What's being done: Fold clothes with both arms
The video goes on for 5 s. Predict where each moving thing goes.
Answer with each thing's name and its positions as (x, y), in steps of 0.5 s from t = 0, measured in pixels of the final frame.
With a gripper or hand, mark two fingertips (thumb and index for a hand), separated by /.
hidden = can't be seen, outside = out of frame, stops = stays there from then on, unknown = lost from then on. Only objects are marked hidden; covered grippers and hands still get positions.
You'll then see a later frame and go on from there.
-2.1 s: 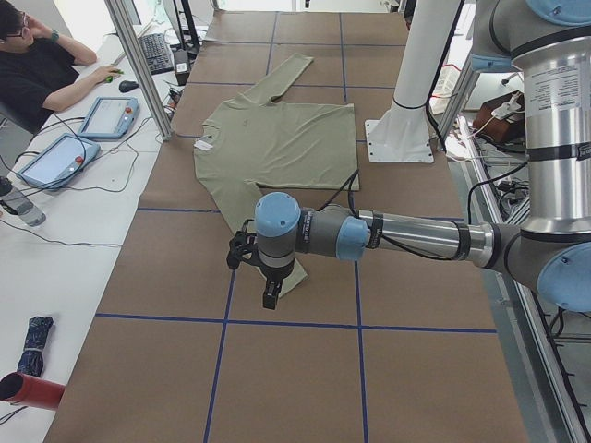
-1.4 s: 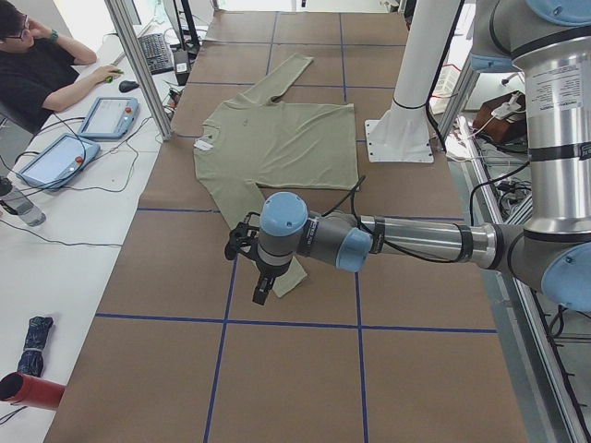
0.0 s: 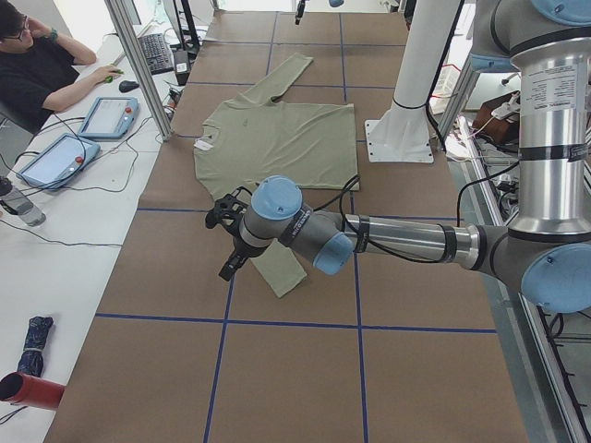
robot's right gripper: (297, 26)/(297, 20) (296, 48)/(297, 43) (295, 55)/(296, 50) (297, 56)/(297, 51) (296, 57)/(297, 53) (296, 56)/(296, 56) (293, 53)/(293, 53) (289, 43)/(289, 43) (272, 42)/(272, 42) (255, 66)/(256, 65) (237, 102)/(237, 102)

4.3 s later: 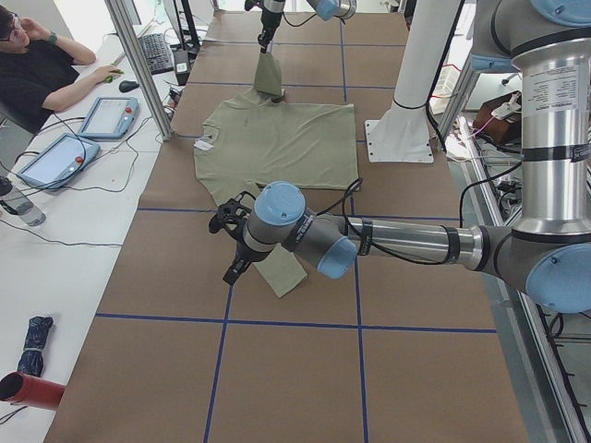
robot's left gripper: (231, 278)/(252, 252) (232, 280)/(252, 254) (232, 281)/(252, 254) (232, 281)/(252, 255) (233, 282)/(253, 255) (229, 274)/(250, 248) (212, 247)/(236, 224) (235, 245)/(254, 222) (266, 263)/(283, 242) (284, 270)/(301, 252) (291, 278)/(308, 262)
robot's right gripper: (264, 53)/(264, 52) (242, 87)/(242, 86) (241, 122)/(241, 121) (248, 140)/(248, 139) (243, 142)/(244, 141) (238, 143)/(245, 135) (227, 118)/(237, 106) (232, 68)/(235, 58) (246, 28)/(246, 21) (254, 24)/(254, 16) (260, 23)/(259, 15)

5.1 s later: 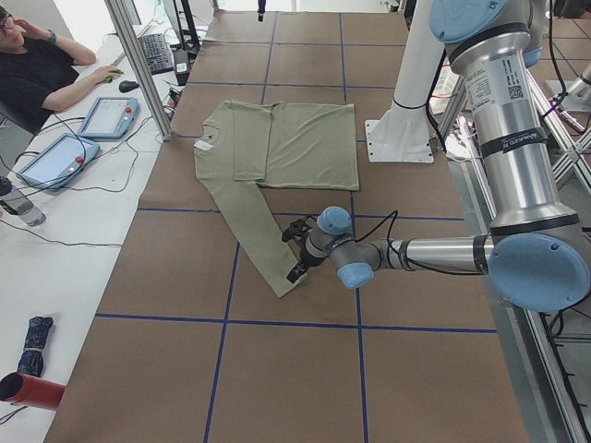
olive long-sleeve shirt: (269, 162) (269, 162) (269, 161) (269, 160) (269, 158) (271, 154) (274, 148) stops
robot's left gripper: (291, 279)/(308, 263) (296, 278)/(304, 271) (299, 276)/(301, 274) (299, 263)/(299, 263) (268, 221)/(268, 221) (235, 153)/(235, 153) (236, 101)/(236, 101) (256, 93)/(256, 93) (270, 92)/(271, 92) (273, 96)/(278, 87) (256, 117)/(267, 103)
robot's right gripper: (260, 22)/(260, 15) (261, 23)/(261, 15) (262, 23)/(262, 15) (267, 23)/(266, 15) (276, 20)/(275, 12) (279, 18)/(279, 9) (279, 17)/(279, 9) (279, 17)/(278, 9) (279, 17)/(278, 9) (276, 17)/(275, 9) (266, 36)/(263, 28)

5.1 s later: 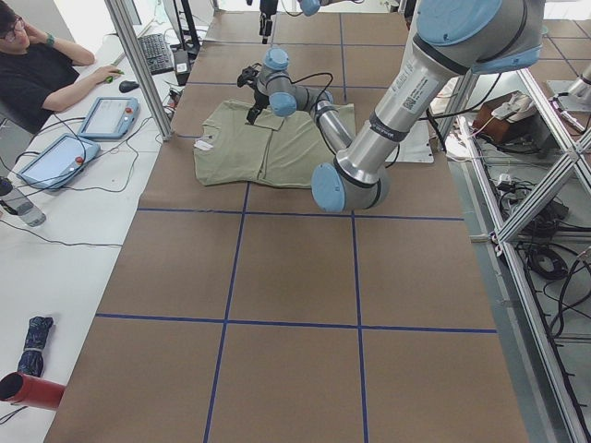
hand on the left: (25, 32)/(18, 21) (27, 33)/(21, 23) (29, 35)/(24, 24) (31, 36)/(26, 26) (33, 37)/(28, 28) stops
robot's left gripper: (252, 122)/(264, 108) (244, 148)/(261, 134) (244, 154)/(262, 140) stops
robot's right gripper: (264, 44)/(262, 36) (263, 85)/(263, 74) (267, 119)/(266, 105) (272, 131)/(271, 118) (274, 133)/(272, 122) (275, 133)/(274, 124) (275, 130)/(275, 129) (270, 124)/(270, 123) (256, 103)/(256, 103) (250, 92)/(250, 92) (251, 99)/(248, 90)

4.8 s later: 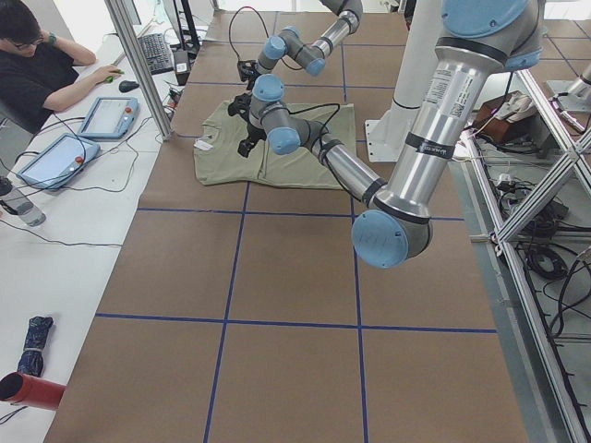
hand on the left: (37, 39)/(32, 30) (35, 35)/(30, 26) (33, 33)/(28, 22) (31, 32)/(25, 21) (28, 31)/(22, 19) stops
robot's left gripper: (246, 155)/(263, 140) (248, 154)/(262, 137) (278, 157)/(287, 137) (318, 162)/(319, 142) (347, 178)/(344, 165) (350, 190)/(347, 177) (352, 190)/(349, 178) (352, 187)/(350, 181) (351, 181)/(351, 180) (352, 161)/(352, 160) (353, 154)/(353, 154)
robot's right gripper: (250, 96)/(248, 91) (258, 102)/(256, 89) (291, 94)/(293, 85) (326, 91)/(329, 84) (335, 91)/(338, 85) (335, 91)/(338, 85) (335, 91)/(338, 85) (335, 91)/(338, 86) (335, 93)/(338, 87) (340, 101)/(345, 96) (348, 105)/(352, 99)

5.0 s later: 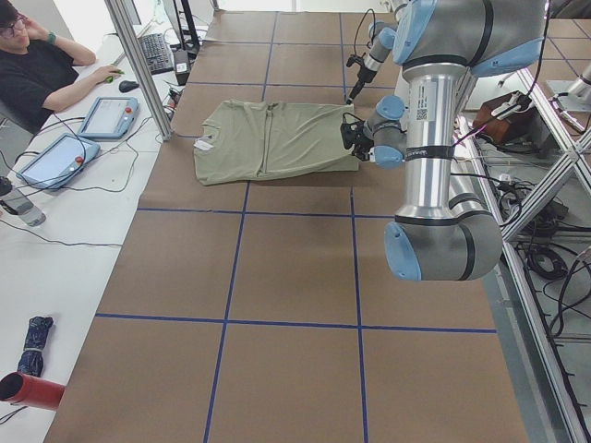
robot's left gripper: (353, 154)/(353, 154) (353, 154)/(353, 154) (354, 151)/(354, 151) (354, 151)/(354, 151) (359, 141)/(359, 141) (376, 112)/(376, 112) (342, 123)/(342, 122) (284, 134)/(284, 134) (255, 154)/(255, 153) (240, 178)/(240, 178) (238, 183)/(238, 182)
robot's right gripper: (347, 105)/(352, 99) (349, 108)/(353, 102) (349, 110)/(353, 104) (350, 109)/(351, 107) (350, 94)/(350, 94) (359, 63)/(359, 63) (335, 63)/(335, 63) (295, 74)/(295, 73) (260, 89)/(261, 89) (246, 97)/(246, 96) (245, 96)/(245, 96)

